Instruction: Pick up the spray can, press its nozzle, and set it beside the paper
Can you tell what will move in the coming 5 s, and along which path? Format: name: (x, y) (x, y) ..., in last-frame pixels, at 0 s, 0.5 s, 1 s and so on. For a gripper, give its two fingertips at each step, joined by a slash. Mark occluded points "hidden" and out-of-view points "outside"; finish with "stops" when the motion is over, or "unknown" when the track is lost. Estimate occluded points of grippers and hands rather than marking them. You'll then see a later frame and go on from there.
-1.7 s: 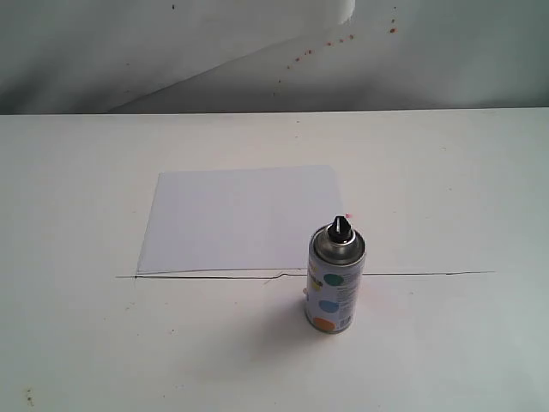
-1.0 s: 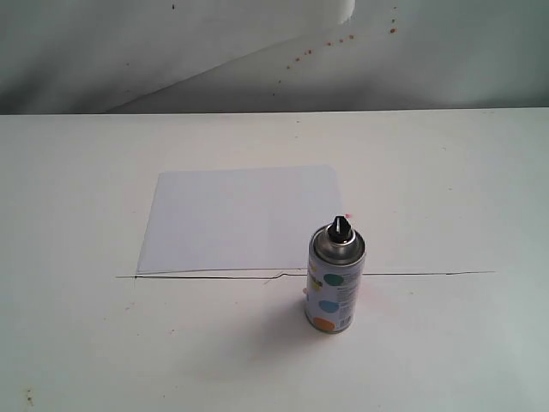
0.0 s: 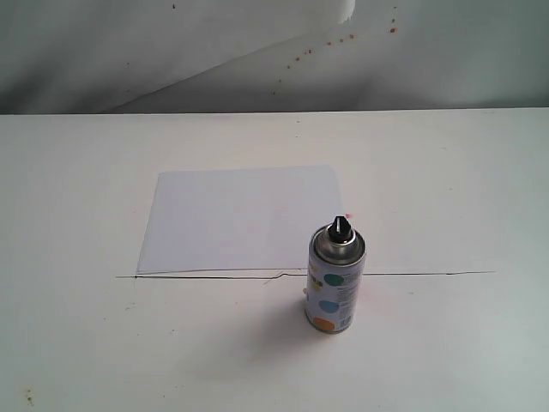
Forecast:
right gripper: outside outside outside (541, 126)/(521, 151) (525, 159)/(510, 188) (521, 165)/(509, 201) (525, 177)/(512, 216) (525, 183)/(514, 226) (523, 168)/(514, 223) (517, 182)/(508, 237) (513, 207)/(502, 258)

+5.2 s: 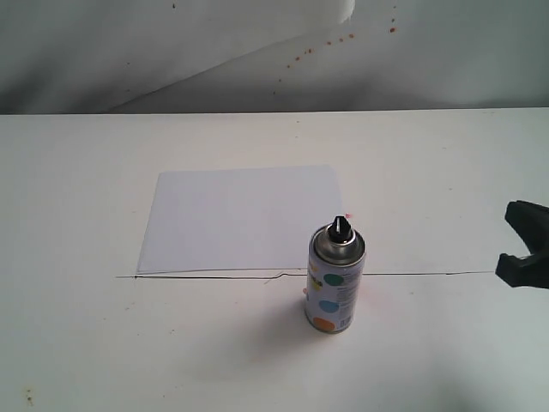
right gripper: (507, 210)/(498, 265) (474, 222)/(482, 291) (486, 215)/(490, 273) (493, 208)/(494, 262) (547, 185)/(534, 231) (547, 206)/(541, 251) (518, 226)/(498, 274) (451, 270)/(440, 329) (412, 306)/(410, 363) (383, 339)/(387, 390) (359, 364)/(368, 410)

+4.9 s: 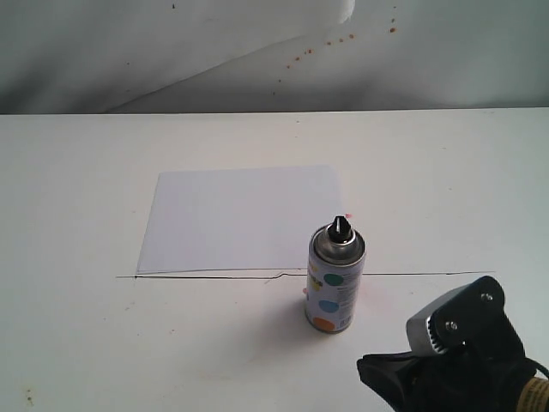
right gripper: (359, 366)/(369, 410) (355, 358)/(365, 410) (352, 359)/(360, 410) (337, 343)/(338, 410) (361, 318)/(302, 372) (369, 302)/(297, 343) (370, 288)/(300, 319) (370, 276)/(301, 300) (365, 273)/(294, 300) (360, 269)/(288, 292) (355, 265)/(287, 284)

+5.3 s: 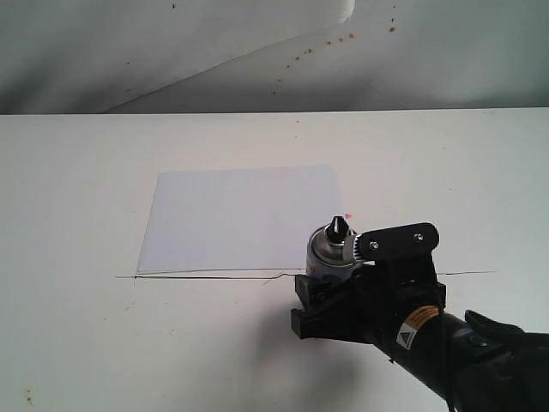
spray can with coloured dots: (332, 277) (328, 280) (329, 262) (345, 241) (337, 286) (327, 229) (356, 177) (370, 161) (375, 155) (403, 149) (408, 154)
right gripper: (350, 268)/(297, 282) (347, 269)/(298, 285) (352, 258)/(303, 277) (367, 237)/(314, 258) (362, 282)/(311, 308) (348, 227)/(310, 253) (370, 172)/(335, 197) (381, 154)/(351, 177) (383, 147)/(357, 166) (410, 142)/(384, 158) (411, 147)/(386, 163)

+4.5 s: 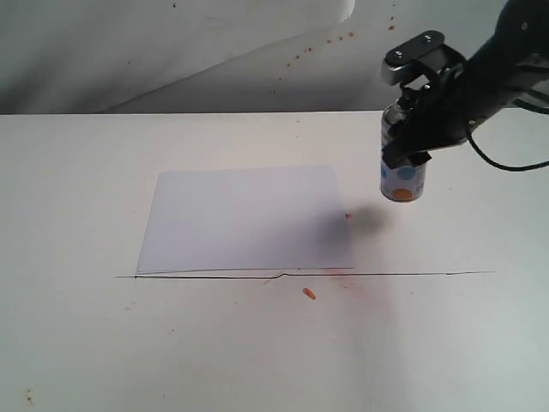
spray can with coloured dots: (403, 149) (408, 154) (413, 158) (415, 153) (416, 151) (416, 159) (404, 176) (404, 175) (404, 175) (404, 173) (403, 166)
right gripper: (410, 142)/(384, 158) (411, 147)/(386, 163) (411, 151)/(388, 168) (413, 149)/(388, 166) (415, 150)/(389, 168) (413, 158)/(387, 176) (398, 168)/(376, 190) (396, 160)/(374, 183) (396, 153)/(370, 173) (395, 157)/(369, 176) (395, 159)/(367, 178)

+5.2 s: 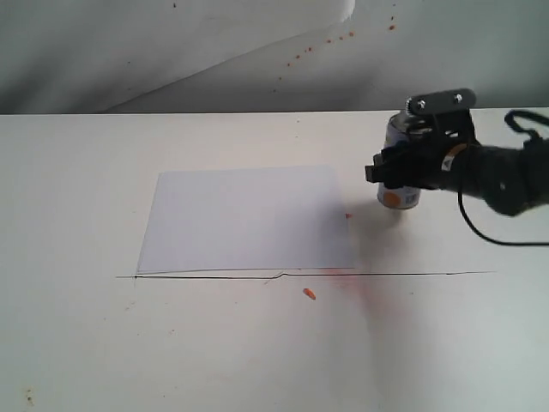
spray can with coloured dots: (403, 158) (396, 98) (372, 146) (341, 147) (311, 148) (304, 160) (303, 173) (302, 185) (299, 186) stops
right gripper: (395, 154)/(366, 173) (396, 94)/(367, 111) (377, 144)/(352, 165) (348, 148)/(325, 167) (318, 151)/(299, 169) (312, 163)/(293, 181) (311, 176)/(293, 196) (310, 187)/(293, 208) (307, 189)/(289, 209) stops

